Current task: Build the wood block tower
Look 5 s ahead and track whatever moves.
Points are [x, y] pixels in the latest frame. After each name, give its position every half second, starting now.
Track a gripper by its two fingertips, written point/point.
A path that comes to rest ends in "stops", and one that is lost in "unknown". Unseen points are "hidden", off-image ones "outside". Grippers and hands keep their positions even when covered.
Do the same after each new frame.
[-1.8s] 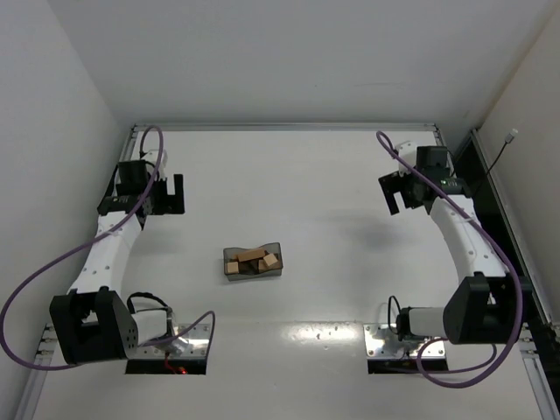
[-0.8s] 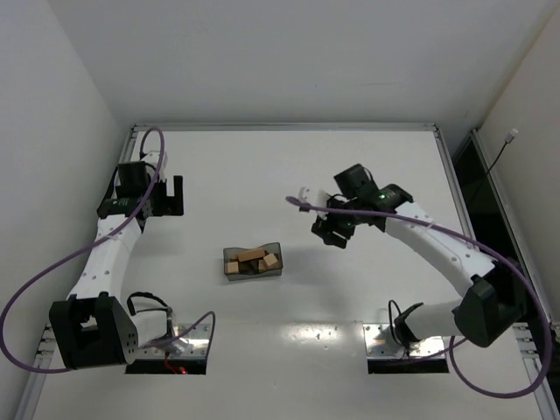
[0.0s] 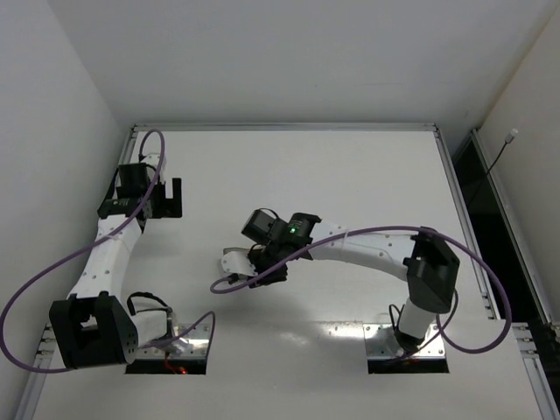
translucent gray plastic bin: [253, 262] [253, 262] [253, 262] [254, 262] [266, 245] [263, 235] [273, 229] [269, 233] [268, 233] [263, 231] [255, 236]
long light wood plank: hidden hidden hidden hidden [265, 238] [260, 234] [269, 229] [265, 231] [264, 226] [260, 224] [251, 221]
small light wood cube: hidden hidden [232, 268] [234, 267] [245, 248] [241, 231] [254, 221] [268, 213] [274, 208] hidden hidden
small light wood cube: hidden hidden hidden hidden hidden [278, 241] [287, 236] [284, 237] hidden [303, 214] [304, 213]
thick light wood block: hidden hidden hidden hidden [283, 251] [276, 246] [283, 239] [279, 240] [278, 238] [288, 229] [300, 229]
dark wood arch block: hidden hidden hidden hidden [262, 246] [255, 238] hidden hidden hidden hidden [281, 229]
robot's left gripper: [148, 207]/[180, 208] [148, 209]/[180, 210] [149, 210]/[180, 211] [149, 211]/[180, 212] [151, 214]/[182, 215] [155, 217]/[185, 218] stops
robot's right gripper: [264, 283]/[261, 276] [260, 283]/[258, 277] [262, 276]/[260, 270] [263, 274]/[263, 274] [273, 254]/[273, 254] [270, 236]/[270, 236] [277, 224]/[277, 224] [275, 227]/[275, 227] [271, 230]/[271, 230] [271, 229]/[271, 229] [262, 234]/[262, 234]

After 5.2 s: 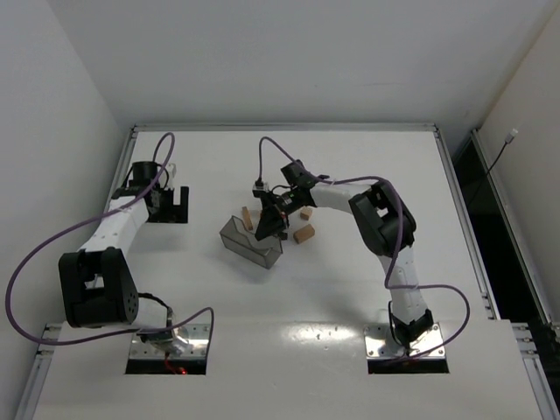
translucent gray plastic bin: [251, 241] [289, 186] [362, 155] [420, 149] [415, 164] stops
robot's left gripper: [157, 220]/[187, 221] [157, 219]/[187, 220] [158, 220]/[187, 221] [158, 219]/[187, 220] [159, 218]/[188, 219] [159, 217]/[188, 219] [193, 211]/[217, 222] [250, 190]/[263, 206] [256, 194]/[264, 206] [241, 214]/[255, 221] [247, 215]/[261, 218]
robot's right gripper: [258, 238]/[258, 238] [278, 196]/[278, 196] [357, 158]/[357, 158] [414, 153]/[414, 153] [405, 167]/[406, 167] [399, 164]/[412, 163] [366, 175]/[381, 163] [374, 188]/[388, 178] stops

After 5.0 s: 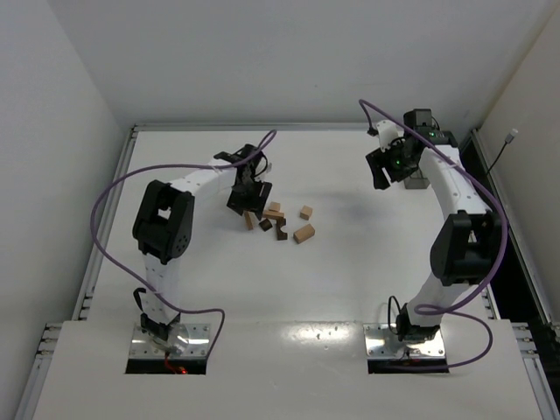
long light wood plank: [248, 218] [247, 216] [245, 211] [259, 192] [276, 212] [289, 229] [296, 243] [281, 206] [281, 206] [286, 207] [300, 204]
long light wood plank: [272, 214] [272, 214] [272, 214] [272, 215] [271, 229] [273, 244] [278, 258] stops
small light wood cube: [275, 207] [275, 207] [275, 207] [276, 208] [290, 217] [298, 221] hidden [298, 221] stops
small dark wood cube: [265, 225] [265, 225] [265, 225] [265, 226] [266, 240] [269, 254] [273, 268] stops
dark wood arch block: [281, 229] [281, 229] [281, 229] [281, 230] [284, 239] [289, 250] [296, 263] stops
robot's left gripper: [246, 216]/[260, 219] [241, 214]/[254, 216] [247, 208]/[249, 209] [262, 191]/[264, 191] [289, 218]/[290, 219] [290, 240]/[291, 242] [298, 251]/[299, 253] [285, 204]/[287, 205] [283, 204]/[284, 204] [289, 207]/[290, 207] [303, 203]/[305, 203]
robot's right gripper: [375, 185]/[389, 177] [376, 183]/[390, 174] [376, 184]/[390, 175] [378, 186]/[392, 178] [383, 192]/[396, 184] [392, 196]/[406, 189] [395, 197]/[409, 190] [392, 197]/[405, 191] stops

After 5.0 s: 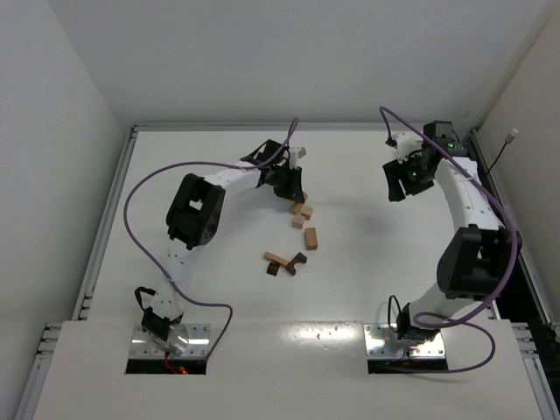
long light wood plank: [299, 203] [306, 226] [307, 233] [300, 221] [299, 216] stops
small light wood cube: [298, 221] [310, 234] [314, 247] stops
small light wood cube: [307, 213] [318, 226] [327, 237] stops
thick light wood block: [311, 238] [317, 244] [322, 254] stops
robot's left gripper: [303, 202]/[304, 202] [310, 225]/[311, 225] [311, 241]/[312, 242] [294, 217]/[296, 217] [301, 214]/[304, 212] [289, 205]/[296, 201] [265, 207]/[280, 208] [280, 239]/[284, 247] [278, 245]/[279, 256] [282, 251]/[281, 263] [283, 257]/[281, 267]

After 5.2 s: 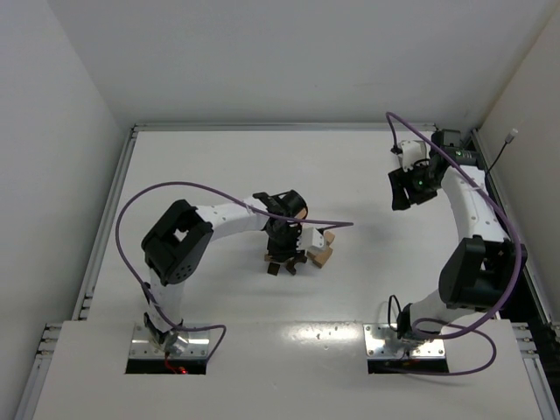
long light wood plank: [277, 259] [276, 258] [270, 225] [275, 218] [280, 210] [283, 210] stops
robot's left gripper: [285, 259]/[284, 263] [284, 260]/[284, 262] [277, 224]/[278, 224] [280, 221]/[281, 221] [284, 205]/[285, 205] [288, 208]/[289, 208] [285, 209]/[293, 207] [265, 195]/[274, 195] [229, 198]/[254, 204] [205, 204]/[232, 207] [201, 206]/[229, 207]
robot's right gripper: [393, 206]/[405, 201] [394, 206]/[405, 200] [391, 206]/[401, 202] [391, 211]/[401, 207] [399, 214]/[410, 211] [400, 214]/[410, 211] [400, 215]/[410, 211] [388, 212]/[396, 208] [342, 211]/[348, 207] [322, 209]/[327, 207] [310, 222]/[315, 221]

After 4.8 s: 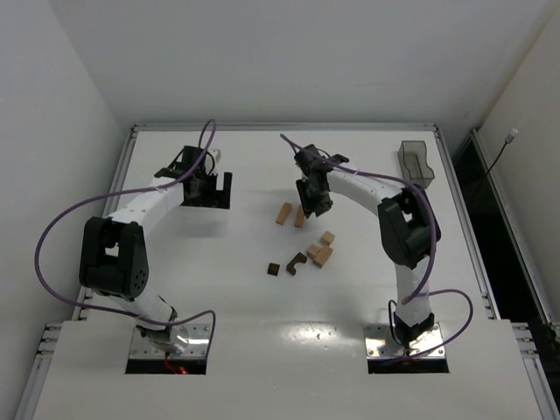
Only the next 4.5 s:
long light wood plank: [300, 216] [300, 216] [299, 216] [297, 216] [294, 216] [292, 215] [288, 214] stops
robot's right gripper: [309, 216]/[314, 215] [313, 224]/[318, 223] [309, 220]/[316, 219] [304, 219]/[314, 217] [302, 217]/[312, 216] [299, 215]/[310, 214] [295, 214]/[309, 213] [295, 214]/[309, 212] [317, 192]/[330, 187] [331, 230]/[343, 211]

